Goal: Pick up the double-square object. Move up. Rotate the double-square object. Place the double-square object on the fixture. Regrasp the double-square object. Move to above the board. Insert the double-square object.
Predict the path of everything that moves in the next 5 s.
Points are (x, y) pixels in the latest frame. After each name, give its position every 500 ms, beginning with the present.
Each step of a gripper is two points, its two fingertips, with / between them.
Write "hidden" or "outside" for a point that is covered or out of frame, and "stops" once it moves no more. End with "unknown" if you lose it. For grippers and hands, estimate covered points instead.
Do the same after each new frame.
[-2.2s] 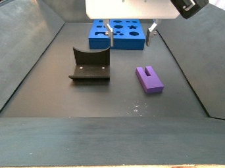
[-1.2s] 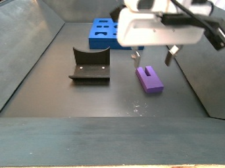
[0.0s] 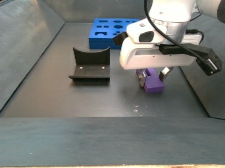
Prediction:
purple double-square block: (150, 79) (150, 79) (149, 77) (150, 72) (153, 64) (155, 60) (156, 61) (157, 62) (160, 62) (162, 63) (163, 64)
gripper: (145, 84)/(156, 83) (145, 83)/(156, 82) (144, 82)/(155, 81) (146, 78)/(156, 76) (148, 67)/(159, 66) (148, 64)/(161, 65) (148, 63)/(161, 67) (149, 62)/(160, 68) (150, 62)/(159, 68) (152, 62)/(157, 69) (154, 62)/(154, 68)

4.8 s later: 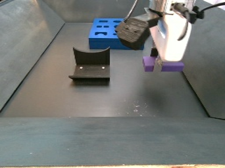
purple double-square block: (163, 64) (163, 65) (162, 66) (161, 67) (160, 67) (158, 70) (156, 78) (155, 82) (154, 83) stops
gripper: (153, 62)/(155, 69) (155, 62)/(153, 68) (157, 63)/(151, 67) (159, 63)/(149, 66) (160, 65)/(148, 65) (160, 67)/(148, 67) (158, 76)/(146, 76) (163, 79)/(138, 79) (166, 69)/(139, 69) (170, 56)/(142, 57) (166, 57)/(144, 64)

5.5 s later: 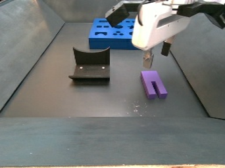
gripper: (162, 55)/(148, 66) (158, 54)/(153, 68) (153, 53)/(159, 69) (149, 53)/(164, 68) (145, 54)/(168, 67) (143, 56)/(170, 65) (141, 58)/(171, 62) (141, 60)/(170, 61) (141, 68)/(168, 69) (139, 76)/(165, 77) (143, 81)/(158, 82)

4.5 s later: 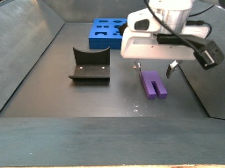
purple double-square block: (153, 84) (154, 85) (155, 79) (159, 66) (162, 54) (166, 42) (165, 26) (148, 14) (137, 12) (126, 16) (116, 18)
gripper: (139, 76)/(165, 77) (143, 81)/(158, 82) (146, 75)/(158, 75) (148, 64)/(161, 64) (150, 53)/(163, 53) (154, 38)/(168, 38) (151, 23)/(165, 24) (136, 13)/(148, 12) (126, 12)/(138, 12) (116, 14)/(129, 15) (107, 15)/(120, 15)

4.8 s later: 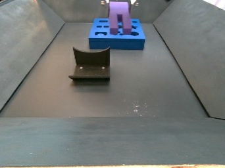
purple double-square block: (120, 18) (110, 18) (100, 18) (93, 19) (93, 37) (92, 55) (91, 60) stops
gripper: (111, 15)/(124, 15) (102, 14)/(115, 15) (91, 14)/(105, 15) (84, 14)/(98, 16) (86, 35)/(98, 34) (86, 53)/(97, 52) (81, 57)/(101, 56) (76, 45)/(102, 45) (72, 28)/(101, 28) (73, 7)/(102, 6) (73, 5)/(102, 4)

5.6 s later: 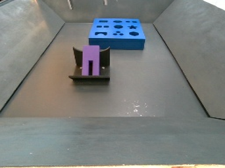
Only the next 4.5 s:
purple double-square block: (91, 60) (91, 60) (91, 60) (91, 60) (91, 60) (91, 60) (91, 60) (91, 60) (94, 58) (102, 44)
gripper: (74, 7)/(103, 4) (73, 7)/(104, 4) (74, 6)/(105, 4) (73, 4)/(105, 2) (76, 18)/(107, 15) (79, 38)/(106, 36) (80, 52)/(106, 51) (80, 57)/(105, 55) (89, 53)/(101, 53) (97, 38)/(110, 38)

